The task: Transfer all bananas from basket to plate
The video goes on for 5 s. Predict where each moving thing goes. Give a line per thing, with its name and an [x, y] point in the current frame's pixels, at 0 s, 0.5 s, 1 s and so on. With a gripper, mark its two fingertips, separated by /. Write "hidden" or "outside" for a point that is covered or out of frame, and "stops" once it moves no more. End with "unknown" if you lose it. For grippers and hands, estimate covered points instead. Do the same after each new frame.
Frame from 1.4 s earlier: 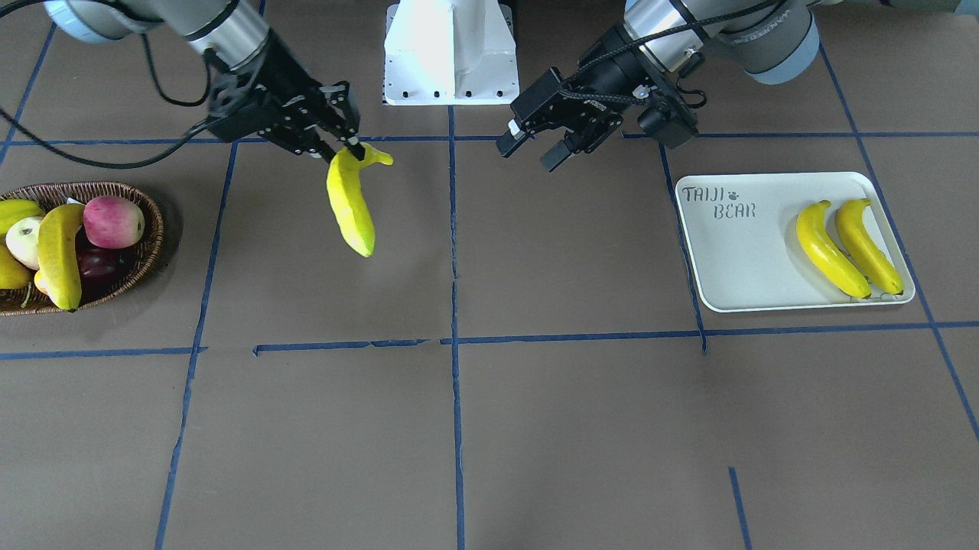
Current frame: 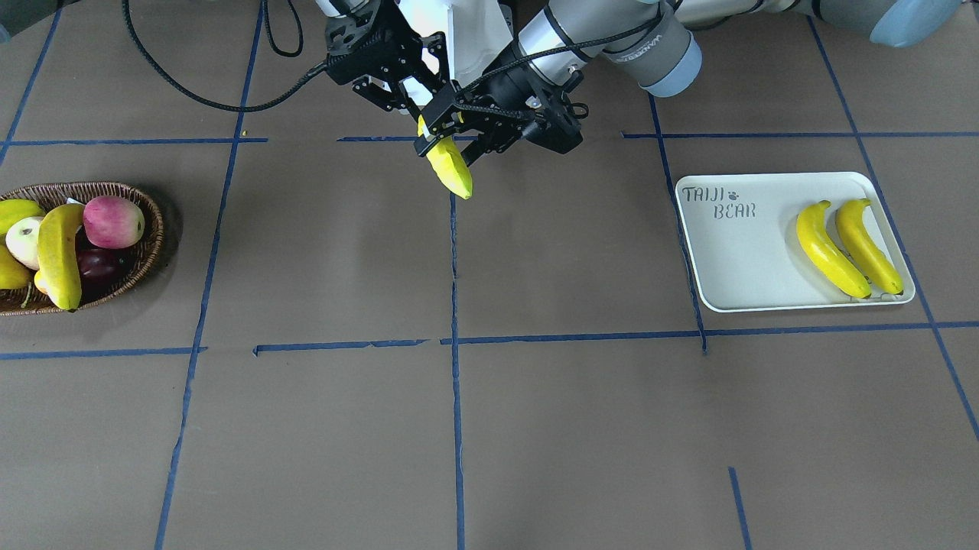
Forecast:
greenish-yellow banana: [445, 160] [459, 171] [473, 181] [536, 195] [652, 213] [767, 232] [777, 241] [782, 247] stops
robot's left gripper: [460, 163]/[418, 150] [444, 163]/[427, 158] [450, 168]/[433, 163] [548, 231]/[531, 232] [705, 246]/[688, 250] [774, 244]/[758, 249] [785, 249]/[769, 256] [797, 246]/[758, 262] [767, 253]/[721, 267] [728, 245]/[681, 254] [708, 238]/[661, 246]
robot's right gripper: [445, 111]/[424, 121] [447, 104]/[424, 115] [453, 85]/[405, 109] [433, 61]/[380, 91] [388, 87]/[333, 111] [374, 96]/[319, 118] [373, 91]/[318, 114] [323, 112]/[267, 129] [186, 137]/[124, 149] [84, 172]/[18, 186] [57, 211]/outside

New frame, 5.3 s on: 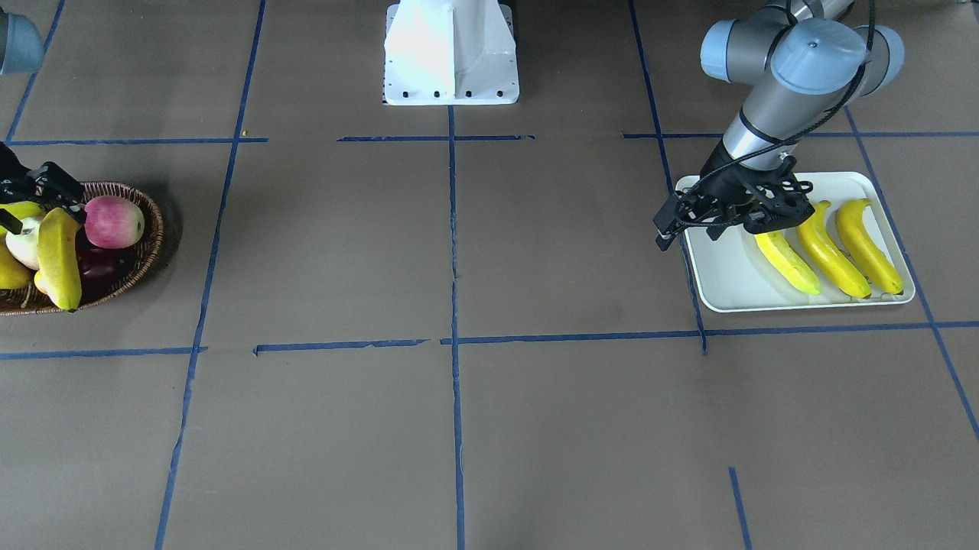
deep yellow banana: [58, 255] [61, 254] [62, 253] [119, 236] [196, 219] [273, 202] [388, 162] [419, 146] [435, 134] [450, 122] [450, 122]
robot's left gripper: [708, 238]/[661, 246] [706, 237]/[660, 245] [705, 236]/[659, 245] [703, 235]/[659, 245] [691, 231]/[646, 239] [608, 208]/[567, 209] [543, 170]/[506, 160] [487, 151]/[447, 137] [475, 152]/[434, 140] [466, 145]/[426, 133] [453, 138]/[428, 131]
robot's right gripper: [79, 219]/[19, 230] [88, 223]/[30, 233] [80, 224]/[50, 230] [64, 208]/[39, 214] [115, 184]/[93, 194] [282, 169]/[261, 180] [401, 130]/[382, 144] [449, 98]/[432, 114] [454, 86]/[437, 103] stops

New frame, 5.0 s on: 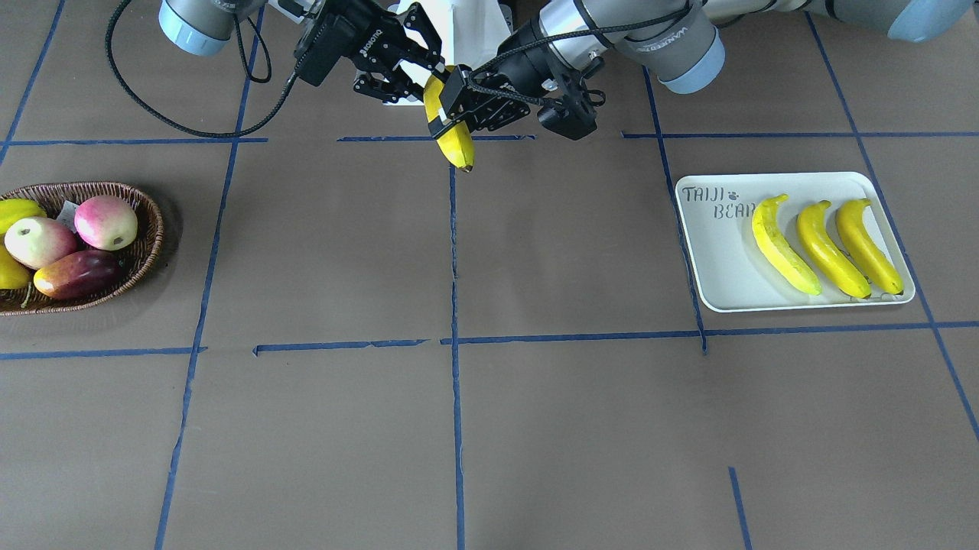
deep yellow banana: [450, 122] [452, 124] [534, 161] [626, 204] [701, 232] [747, 237] [747, 242] stops
robot's left gripper: [451, 138]/[429, 131] [451, 140]/[436, 136] [498, 181]/[483, 179] [631, 243]/[615, 247] [721, 260]/[707, 268] [763, 256]/[748, 264] [770, 244]/[730, 265] [792, 238]/[745, 253] [935, 244]/[876, 254] outside outside
robot's right gripper: [455, 86]/[437, 103] [460, 70]/[424, 106] [456, 62]/[416, 103] [432, 66]/[392, 106] [417, 79]/[377, 117] [410, 89]/[368, 124] [367, 132]/[319, 158] [226, 200]/[160, 217] [10, 243]/outside outside outside

